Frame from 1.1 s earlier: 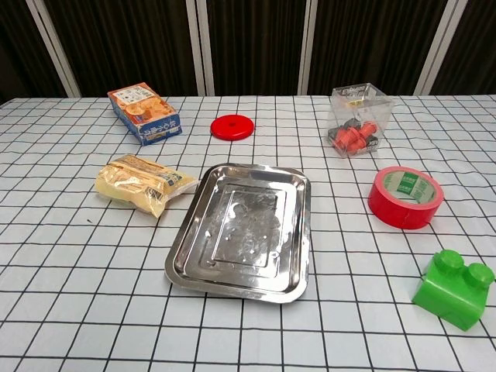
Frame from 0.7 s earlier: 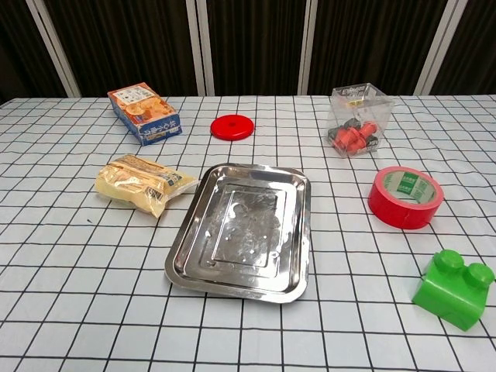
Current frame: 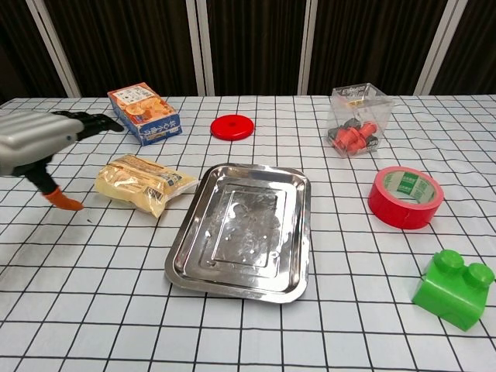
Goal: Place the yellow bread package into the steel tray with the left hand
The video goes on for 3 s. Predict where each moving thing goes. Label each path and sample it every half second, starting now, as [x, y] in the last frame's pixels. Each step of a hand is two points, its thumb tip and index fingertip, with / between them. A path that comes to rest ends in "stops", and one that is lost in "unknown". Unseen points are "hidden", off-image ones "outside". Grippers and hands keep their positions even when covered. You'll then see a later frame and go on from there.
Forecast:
yellow bread package: [143, 183] [143, 183] [153, 174] [199, 170] [243, 210] stops
grey robot hand: [81, 207]/[122, 129] [131, 208]/[165, 148] [150, 188]/[176, 141] [197, 187]/[230, 130] [251, 236]/[295, 164] [122, 247]/[178, 143] outside

